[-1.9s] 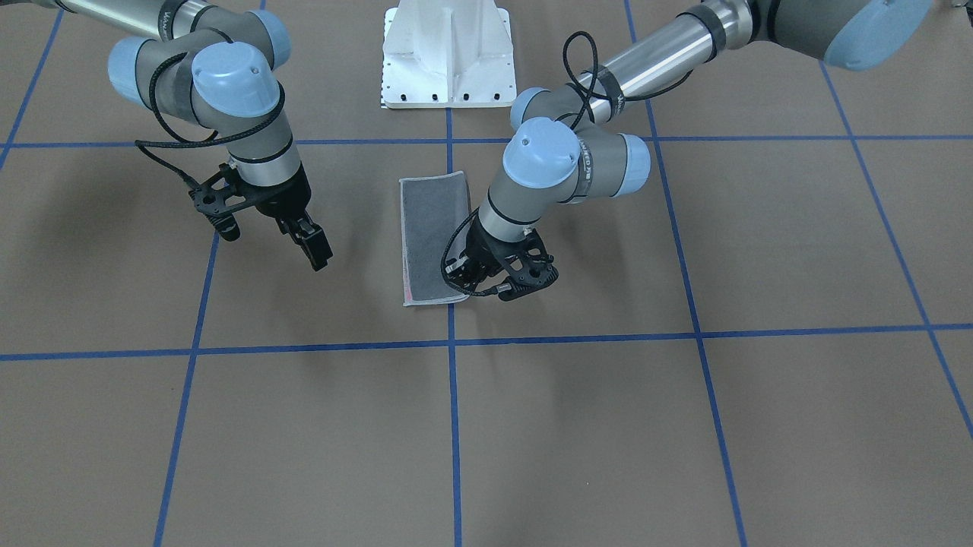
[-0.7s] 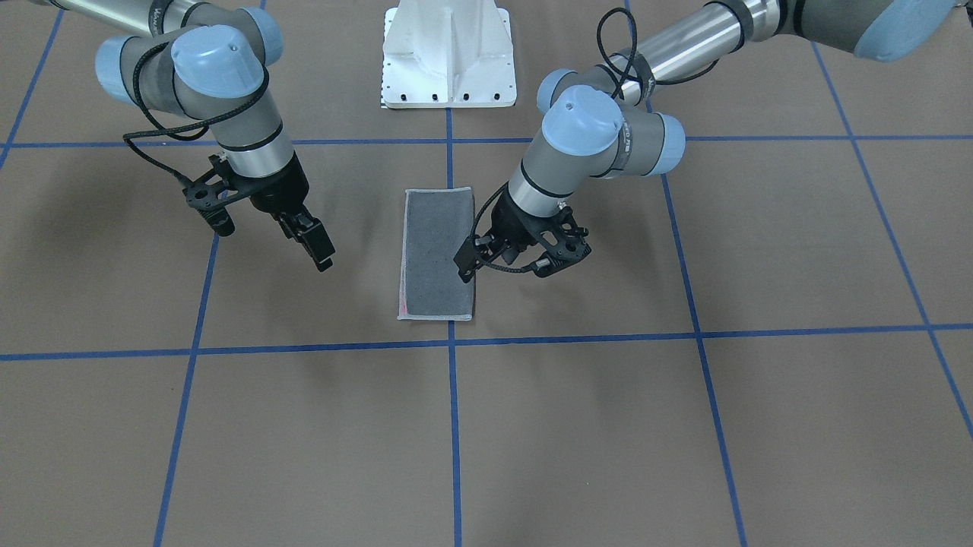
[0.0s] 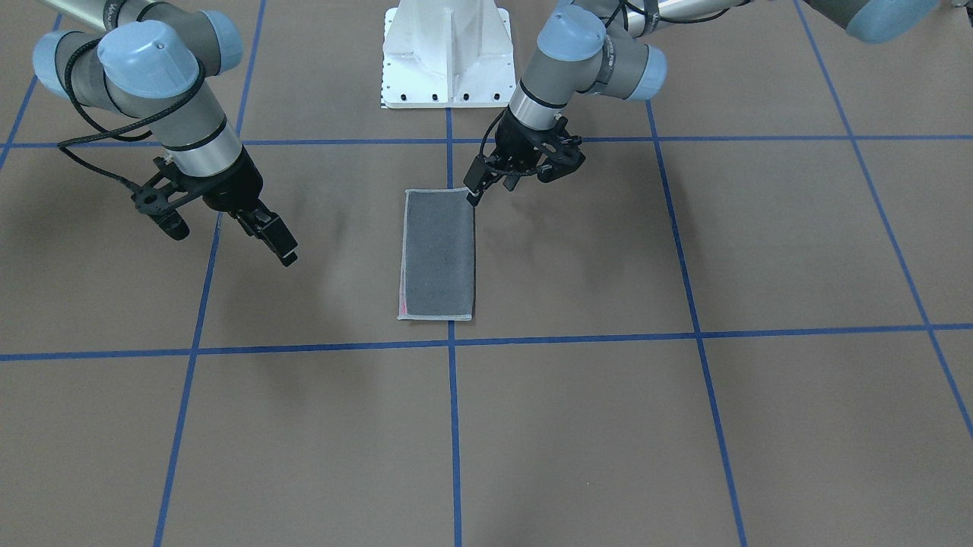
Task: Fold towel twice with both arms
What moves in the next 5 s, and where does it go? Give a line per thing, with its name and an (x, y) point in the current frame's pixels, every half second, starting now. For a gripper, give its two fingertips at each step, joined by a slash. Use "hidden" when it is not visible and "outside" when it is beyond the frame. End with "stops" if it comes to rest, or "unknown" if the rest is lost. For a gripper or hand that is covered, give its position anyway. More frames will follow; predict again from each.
robot's left gripper: (505, 192)/(471, 205) (480, 194)/(453, 206) (474, 198)/(453, 207) (472, 201)/(458, 207) (475, 199)/(458, 207) (474, 200)/(460, 206) (473, 198)/(459, 204) (472, 195)/(459, 201) (470, 194)/(459, 199) (470, 189)/(461, 193) (466, 187)/(466, 187)

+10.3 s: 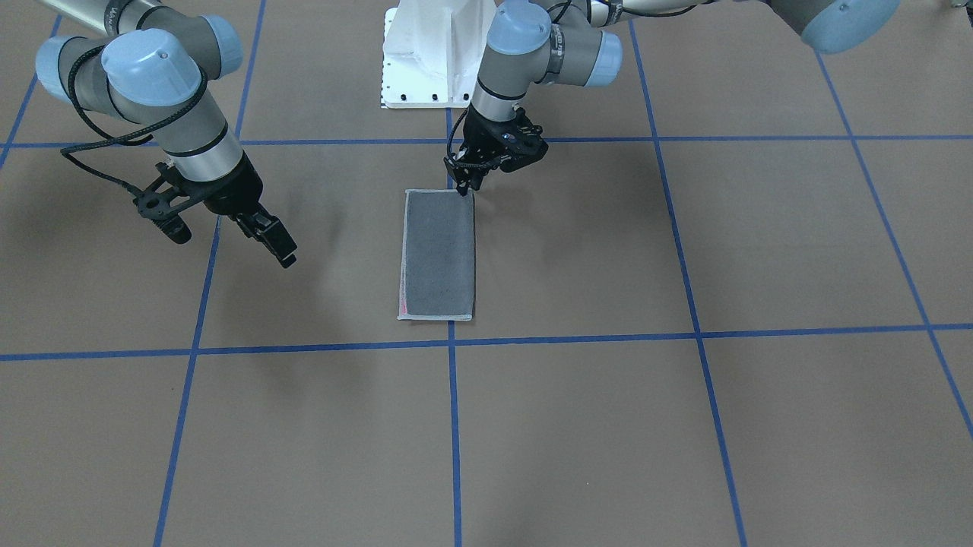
grey towel with pink inside: (438, 254) (438, 254) (438, 257) (438, 261) (438, 268) (437, 276) (436, 284) (432, 292) stops
robot's left gripper: (471, 190)/(459, 195) (468, 192)/(459, 196) (463, 194)/(463, 194) (465, 195)/(465, 195) (476, 209)/(476, 209) (479, 218)/(479, 218) (447, 238)/(446, 238) (426, 275)/(425, 275) (417, 288)/(417, 288) (414, 295)/(414, 295) (416, 308)/(415, 308)
robot's right gripper: (289, 264)/(255, 236) (288, 264)/(255, 236) (288, 264)/(255, 236) (288, 264)/(254, 236) (287, 265)/(254, 237) (272, 273)/(238, 245) (239, 296)/(203, 267) (234, 302)/(198, 272) stops

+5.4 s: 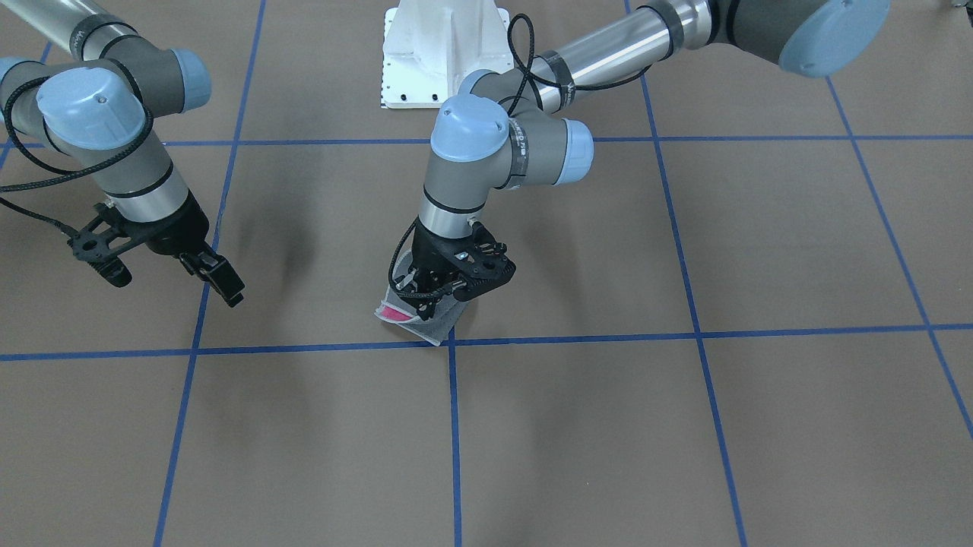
robot's left gripper: (423, 317)/(422, 318) (440, 315)/(413, 327) (454, 310)/(406, 331) (512, 295)/(468, 317) (567, 272)/(527, 290) (571, 270)/(530, 288) (575, 270)/(535, 288) (586, 265)/(547, 283) stops
robot's right gripper: (235, 303)/(199, 273) (236, 303)/(199, 273) (247, 308)/(211, 278) (327, 304)/(289, 276) (390, 303)/(349, 281) (404, 316)/(366, 298) (405, 319)/(369, 308) (412, 326)/(380, 320) (408, 328)/(376, 324) (402, 329)/(373, 325) (390, 328)/(377, 326)

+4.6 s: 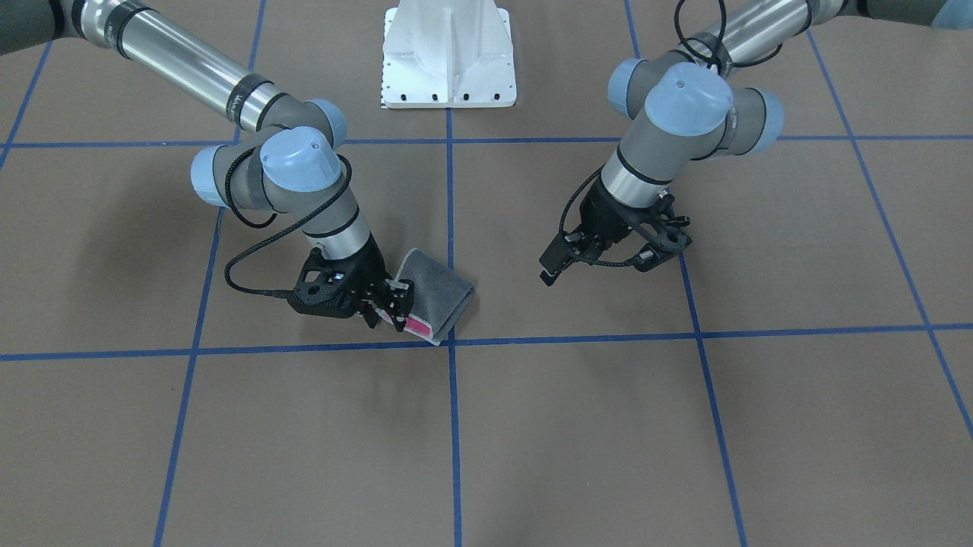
robot's left gripper: (585, 264)/(546, 282) (583, 264)/(544, 282) (579, 263)/(540, 282) (579, 264)/(540, 282) (579, 263)/(540, 282) (578, 263)/(540, 281) (578, 263)/(539, 281) (576, 262)/(536, 280) (575, 262)/(535, 280) (574, 262)/(535, 280) (553, 262)/(514, 280)
robot's right gripper: (402, 329)/(374, 325) (389, 328)/(376, 326) (382, 325)/(377, 325) (388, 324)/(371, 322) (389, 322)/(373, 321) (385, 321)/(377, 320) (379, 317)/(379, 317) (377, 307)/(377, 307) (377, 302)/(377, 302) (376, 308)/(376, 308) (373, 313)/(373, 313)

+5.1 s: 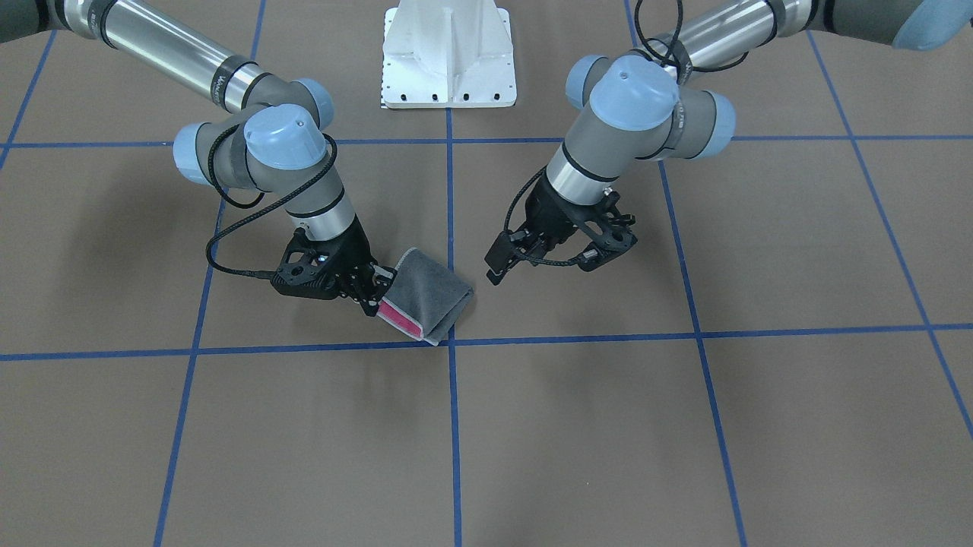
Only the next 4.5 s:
robot's left gripper: (535, 263)/(496, 281) (479, 285)/(464, 290) (447, 291)/(447, 291) (442, 297)/(442, 297) (447, 298)/(447, 298) (453, 296)/(453, 296) (458, 296)/(458, 296) (467, 294)/(467, 294) (476, 288)/(476, 288) (477, 276)/(477, 276)

